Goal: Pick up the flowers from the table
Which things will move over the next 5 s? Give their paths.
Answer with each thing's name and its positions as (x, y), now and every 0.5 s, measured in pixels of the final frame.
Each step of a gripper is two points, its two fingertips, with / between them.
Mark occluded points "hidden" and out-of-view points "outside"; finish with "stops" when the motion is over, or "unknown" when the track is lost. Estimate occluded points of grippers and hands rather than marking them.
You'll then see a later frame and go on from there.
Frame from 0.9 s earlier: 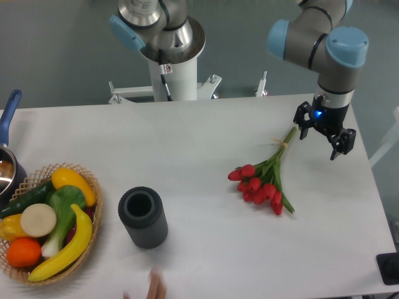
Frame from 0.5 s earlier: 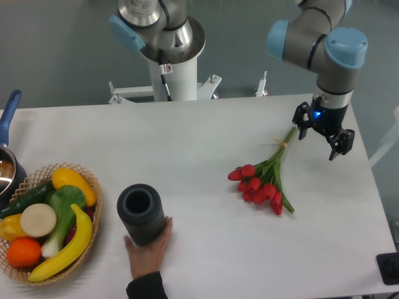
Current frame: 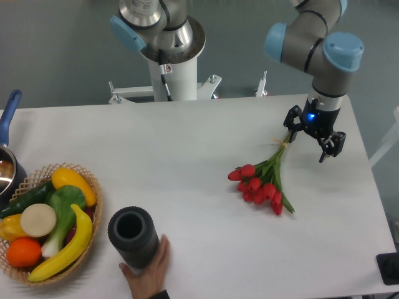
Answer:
bouquet of red tulips: (264, 178) (264, 178) (264, 178) (264, 178) (264, 178) (264, 177) (262, 175) (264, 172) (266, 170) (271, 165) (268, 155)
gripper: (321, 160)/(293, 141) (301, 160)/(274, 143) (286, 163)/(260, 147) (283, 169)/(257, 153) (281, 171)/(255, 154) (277, 175)/(252, 157) (273, 173)/(256, 161) (270, 169)/(260, 162) (272, 165)/(263, 159) (283, 159)/(273, 154) (279, 158)/(267, 154)

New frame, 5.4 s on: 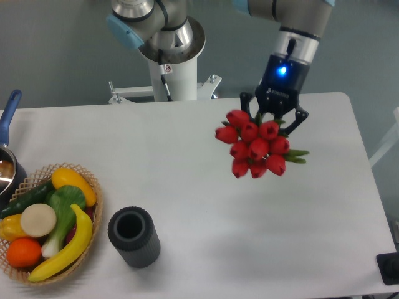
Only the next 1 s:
bouquet of red tulips: (259, 141) (242, 121) (243, 118)
gripper: (265, 150)/(251, 145) (241, 147)/(226, 140) (241, 147)/(226, 139)

